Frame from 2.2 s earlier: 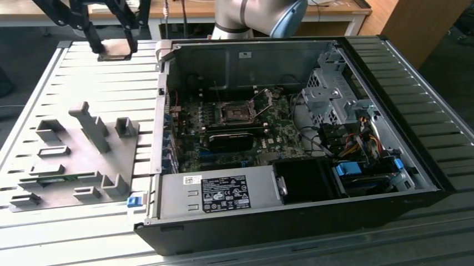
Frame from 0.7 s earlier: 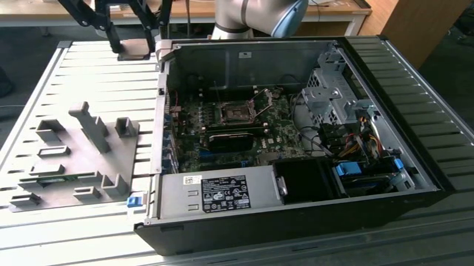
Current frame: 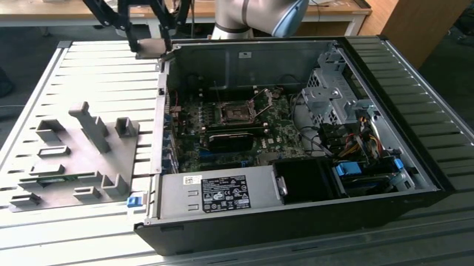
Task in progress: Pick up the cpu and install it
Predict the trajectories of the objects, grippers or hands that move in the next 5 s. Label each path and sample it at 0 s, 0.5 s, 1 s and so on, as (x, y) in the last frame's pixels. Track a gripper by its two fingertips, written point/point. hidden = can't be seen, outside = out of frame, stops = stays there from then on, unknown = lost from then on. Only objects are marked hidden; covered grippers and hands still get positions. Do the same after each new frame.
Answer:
square silver CPU chip: (150, 49) (161, 49) (171, 50) (179, 50) (185, 50) (195, 50) (204, 49) (212, 48) (219, 47) (227, 47) (235, 47)
gripper: (169, 58)/(140, 59) (178, 58)/(150, 59) (186, 58)/(159, 59) (194, 58)/(167, 59) (200, 59)/(173, 60) (209, 58)/(183, 59) (220, 56)/(195, 57) (227, 53)/(202, 54) (232, 53)/(207, 54) (239, 53)/(215, 54) (246, 53)/(222, 54)

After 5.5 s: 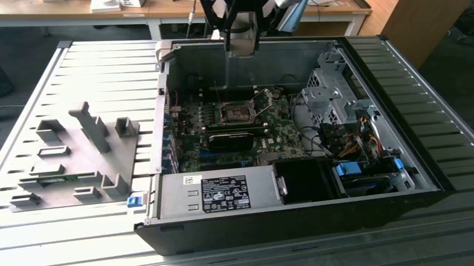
square silver CPU chip: (242, 47) (246, 47) (247, 47) (248, 47) (249, 47) stops
gripper: (253, 53)/(229, 54) (257, 52)/(233, 54) (258, 52)/(234, 54) (259, 52)/(236, 54) (260, 53)/(236, 53) (261, 54)/(237, 53) (262, 54)/(238, 53) stops

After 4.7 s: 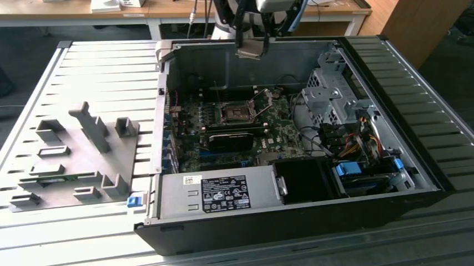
gripper: (264, 57)/(241, 52) (264, 57)/(242, 52) (264, 58)/(242, 52) (264, 59)/(243, 52) (265, 60)/(244, 52) (265, 62)/(246, 52) (265, 63)/(247, 52) (265, 64)/(248, 53) stops

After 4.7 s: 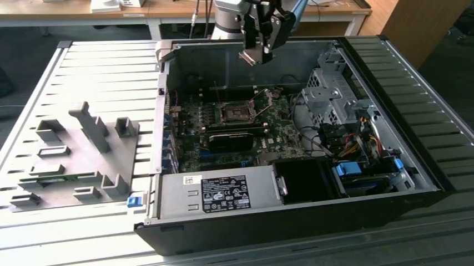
square silver CPU chip: (255, 55) (256, 55) (256, 56) (256, 57) (256, 58) (256, 58) (255, 59) (255, 61) (254, 63) (253, 66) (251, 69)
gripper: (265, 67)/(251, 54) (264, 67)/(251, 54) (264, 69)/(252, 55) (263, 70)/(253, 56) (262, 71)/(254, 57) (262, 72)/(255, 58) (259, 74)/(253, 59) (258, 75)/(254, 60) (257, 77)/(253, 62) (255, 80)/(252, 65) (255, 83)/(250, 68)

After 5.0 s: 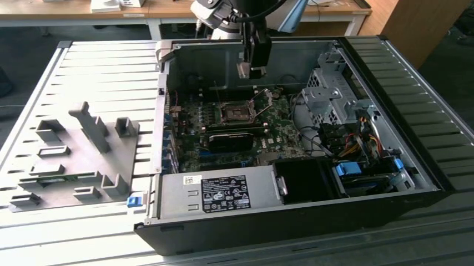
square silver CPU chip: (251, 69) (250, 73) (250, 75) (250, 76) (250, 77) (250, 78) (250, 79) (250, 81) (249, 82) stops
gripper: (255, 83)/(250, 68) (254, 86)/(249, 71) (254, 88)/(249, 73) (254, 89)/(249, 74) (253, 90)/(249, 75) (253, 91)/(249, 76) (253, 92)/(249, 77) (253, 93)/(248, 79) (253, 95)/(248, 80) stops

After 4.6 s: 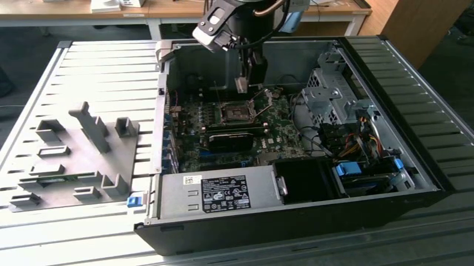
square silver CPU chip: (249, 83) (248, 84) (248, 85) (248, 87) (247, 88) (247, 89) (247, 90) (246, 92) (246, 93) stops
gripper: (252, 97)/(248, 82) (251, 97)/(247, 83) (250, 98)/(246, 84) (250, 100)/(246, 86) (250, 101)/(246, 87) (249, 101)/(246, 87) (249, 102)/(246, 88) (249, 103)/(246, 89) (249, 105)/(245, 91) (249, 107)/(245, 93) (249, 109)/(244, 95)

